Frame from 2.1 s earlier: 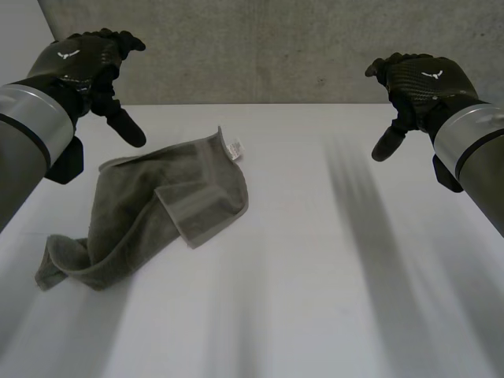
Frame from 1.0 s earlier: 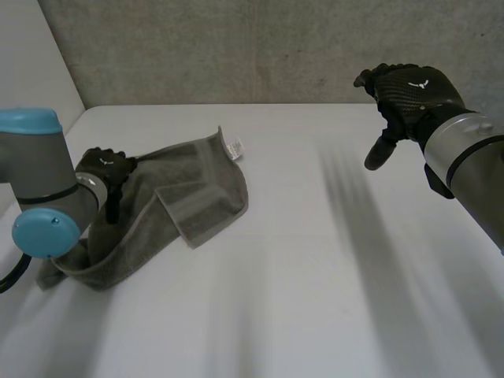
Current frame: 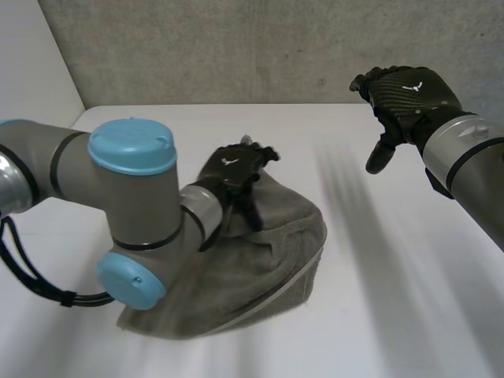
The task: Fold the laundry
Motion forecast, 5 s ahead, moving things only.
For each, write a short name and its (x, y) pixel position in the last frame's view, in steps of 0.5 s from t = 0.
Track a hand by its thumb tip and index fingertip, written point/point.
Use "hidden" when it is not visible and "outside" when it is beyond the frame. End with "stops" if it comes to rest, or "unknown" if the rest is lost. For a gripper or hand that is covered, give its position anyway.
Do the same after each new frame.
gray towel: (234, 254) (234, 254) (233, 253) (229, 250) (233, 253) (232, 252) (229, 244) (225, 231) (241, 213) (265, 88) (253, 128)
left robot hand: (258, 228)/(277, 157) (168, 280)/(191, 210) (195, 313)/(222, 249) (205, 306)/(229, 245) (209, 303)/(230, 239) (209, 305)/(229, 241) (205, 301)/(222, 243) (198, 293)/(213, 247) (191, 237)/(206, 206) (144, 43)/(151, 24) (131, 94)/(138, 74)
right robot hand: (372, 169)/(351, 87) (351, 251)/(327, 225) (322, 288)/(281, 248) (306, 259)/(276, 234) (304, 248)/(275, 222) (313, 281)/(279, 252) (310, 270)/(278, 243) (298, 232)/(273, 206) (301, 198)/(279, 173) (317, 58)/(293, 20) (324, 135)/(305, 93)

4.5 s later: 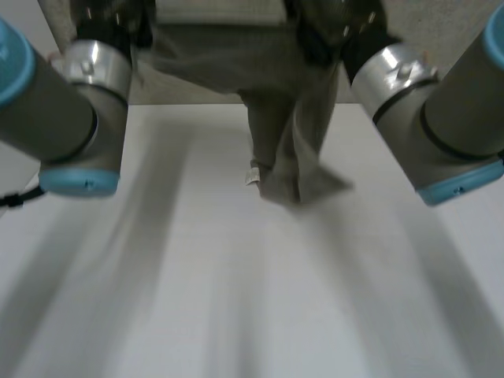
gray towel: (265, 88) (253, 128) (240, 168) (227, 208) (241, 165) (256, 121) (223, 193) (266, 39) (258, 130) (253, 182) (252, 177)
left robot hand: (144, 43)/(151, 24) (131, 94)/(138, 74) (118, 146)/(124, 125) (105, 197)/(111, 176) (71, 143)/(81, 107) (38, 88)/(52, 38) (98, 157)/(113, 132) outside outside (122, 206)/(132, 186) (122, 209)/(131, 189)
right robot hand: (317, 58)/(293, 20) (324, 135)/(305, 93) (332, 211)/(318, 166) (340, 287)/(330, 239) (404, 157)/(393, 124) (469, 28)/(457, 8) (433, 163)/(406, 147) outside outside (374, 240)/(356, 216) (390, 235)/(374, 212)

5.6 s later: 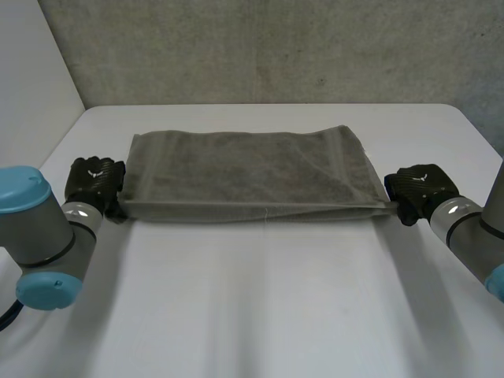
gray towel: (254, 176) (255, 178) (256, 179) (260, 186) (270, 213) (273, 226) (272, 216) (272, 220) (273, 219) (296, 222) (280, 225)
left robot hand: (117, 217)/(121, 191) (109, 216)/(118, 192) (102, 216)/(115, 194) (88, 218)/(106, 196) (62, 226)/(85, 200) (98, 208)/(117, 184) (116, 193)/(135, 158) (117, 201)/(137, 136) (119, 201)/(130, 128) (122, 203)/(130, 130) (124, 207)/(134, 134)
right robot hand: (407, 221)/(393, 199) (413, 215)/(399, 193) (420, 209)/(406, 187) (438, 213)/(420, 190) (484, 241)/(450, 217) (443, 215)/(419, 195) (420, 188)/(400, 158) (425, 221)/(399, 170) (432, 246)/(411, 212) (447, 198)/(429, 169) (300, 207)/(279, 203)

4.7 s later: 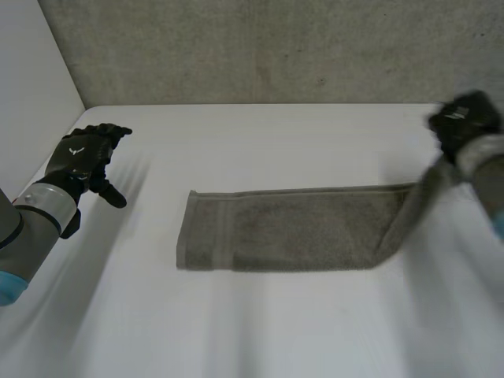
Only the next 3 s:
gray towel: (311, 224) (259, 225) (259, 226) (257, 225) (241, 220) (238, 230) (236, 235)
left robot hand: (122, 204)/(131, 131) (126, 209)/(135, 136) (165, 219)/(180, 145) (178, 212)/(194, 134) (160, 160)/(171, 71) (183, 221)/(198, 145) (196, 258)/(213, 190)
right robot hand: (454, 164)/(436, 132) (197, 236)/(174, 250) (294, 263)/(269, 236) (317, 262)/(295, 239) (213, 241)/(191, 231) (247, 259)/(221, 218) (268, 269)/(239, 209)

